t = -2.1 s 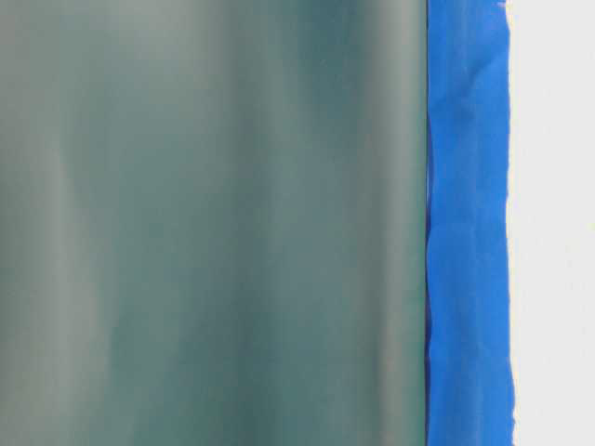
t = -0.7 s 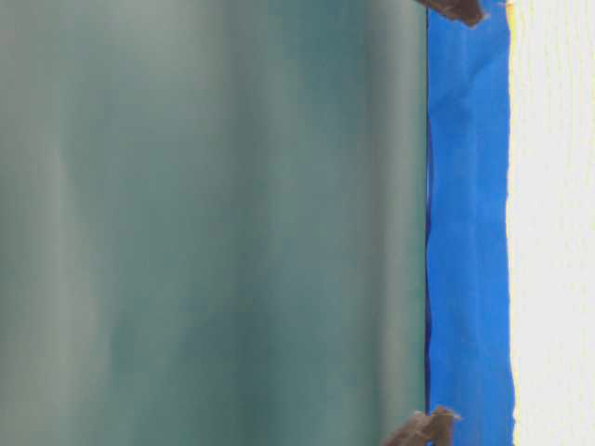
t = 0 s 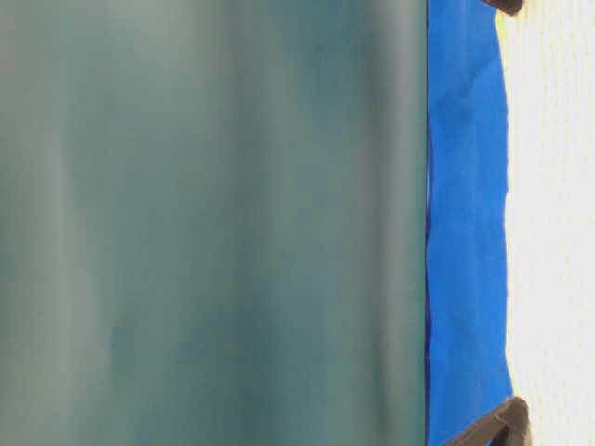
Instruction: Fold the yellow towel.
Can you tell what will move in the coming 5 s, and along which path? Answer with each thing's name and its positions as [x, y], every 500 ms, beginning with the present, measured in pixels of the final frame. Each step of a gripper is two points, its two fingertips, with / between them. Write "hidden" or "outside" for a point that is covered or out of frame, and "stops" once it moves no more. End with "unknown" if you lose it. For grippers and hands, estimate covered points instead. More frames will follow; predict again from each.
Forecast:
yellow checked towel: [553, 221] [552, 221] [532, 224] [530, 223] [571, 231] [590, 224] stops
left gripper: [521, 400]/[530, 435] [515, 405]/[520, 416] [458, 407]/[464, 413] [465, 421]/[472, 429] outside outside outside outside outside outside outside
right gripper: [513, 13]/[522, 7] [513, 13]/[521, 7] [477, 12]/[486, 6] [474, 2]/[481, 1] outside outside outside outside outside outside outside

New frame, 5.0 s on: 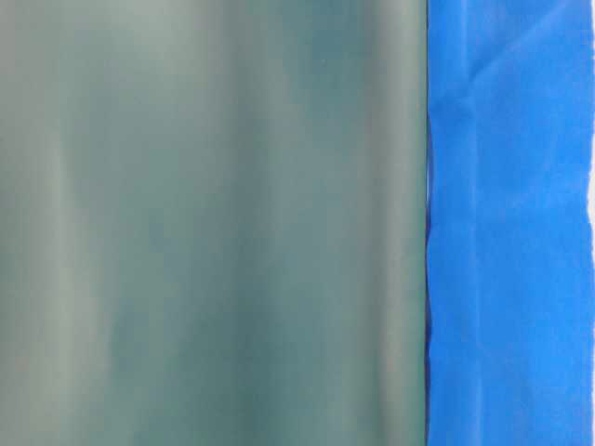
yellow checked towel: [593, 223] [591, 260] [542, 248] [482, 227] [479, 231] [471, 230] [497, 179] [493, 105] [493, 51] [512, 40] [530, 177]
left gripper: outside outside outside outside outside [383, 375]/[393, 381] [428, 132]/[441, 141] [443, 30]/[459, 42] [438, 0]/[455, 0] [487, 3]/[505, 3] [578, 149]/[592, 160]
right gripper: outside outside outside outside outside [346, 85]/[353, 78] [332, 155]/[338, 149] [336, 175]/[342, 170] [337, 110]/[343, 105] [354, 135]/[360, 129] [382, 228]/[389, 222]

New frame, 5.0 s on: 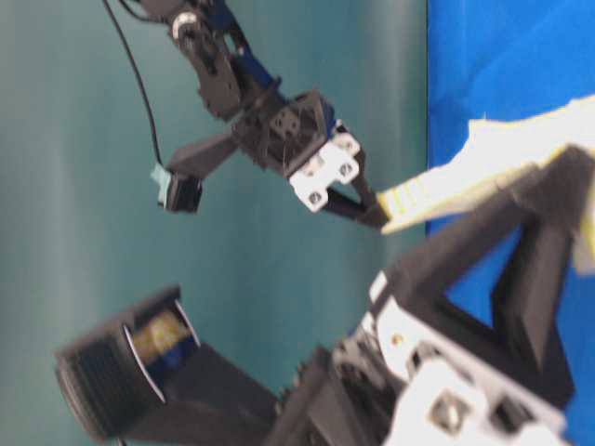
yellow checked towel: [530, 177] [537, 193] [540, 209] [539, 221] [539, 221] [539, 221] [539, 221] [539, 221] [538, 220] [528, 220] [520, 219]
left gripper: [578, 149]/[592, 159] [583, 186]/[593, 225] [562, 266]/[581, 319] [493, 384]/[529, 430] [397, 390]/[423, 430] [385, 356]/[409, 382] [431, 287]/[440, 294] [480, 271]/[486, 276] [485, 263]/[491, 269] [462, 261]/[467, 267] [444, 265]/[450, 271]
right gripper: [382, 228]/[389, 222] [401, 242]/[408, 236] [400, 237]/[408, 231] [371, 191]/[381, 184] [356, 107]/[370, 98] [363, 112]/[376, 103] [435, 150]/[445, 143] [480, 173]/[488, 165] [483, 176]/[489, 169] [464, 170]/[471, 163] [449, 160]/[457, 152]

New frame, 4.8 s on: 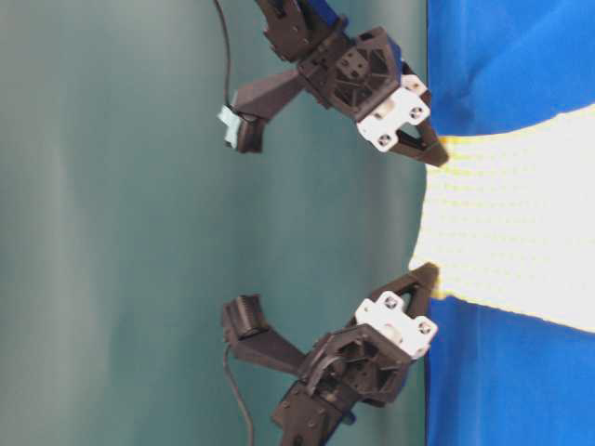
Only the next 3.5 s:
yellow checked towel: [517, 220] [525, 218] [548, 210] [571, 212] [578, 216] stops
left gripper: [432, 264]/[438, 269] [462, 268]/[469, 274] [542, 283]/[550, 291] [591, 315]/[593, 325] [593, 344]/[593, 361] [593, 367]/[593, 395] outside outside
right gripper: [441, 166]/[448, 159] [462, 150]/[470, 142] [515, 128]/[527, 117] [574, 101]/[580, 88] [593, 89]/[593, 73] [593, 87]/[593, 66] outside outside

